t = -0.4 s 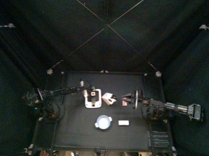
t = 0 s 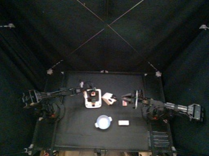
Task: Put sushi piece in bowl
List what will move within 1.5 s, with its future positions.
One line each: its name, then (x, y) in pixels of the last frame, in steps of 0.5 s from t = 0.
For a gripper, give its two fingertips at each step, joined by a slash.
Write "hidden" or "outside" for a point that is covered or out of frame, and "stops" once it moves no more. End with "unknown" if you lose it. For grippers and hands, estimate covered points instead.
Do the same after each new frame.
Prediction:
sushi piece: (94, 90) (98, 105) (100, 118) (102, 120)
left gripper: (94, 91)/(95, 88) (99, 107)/(100, 104) (100, 119)/(101, 116) (102, 122)/(103, 119)

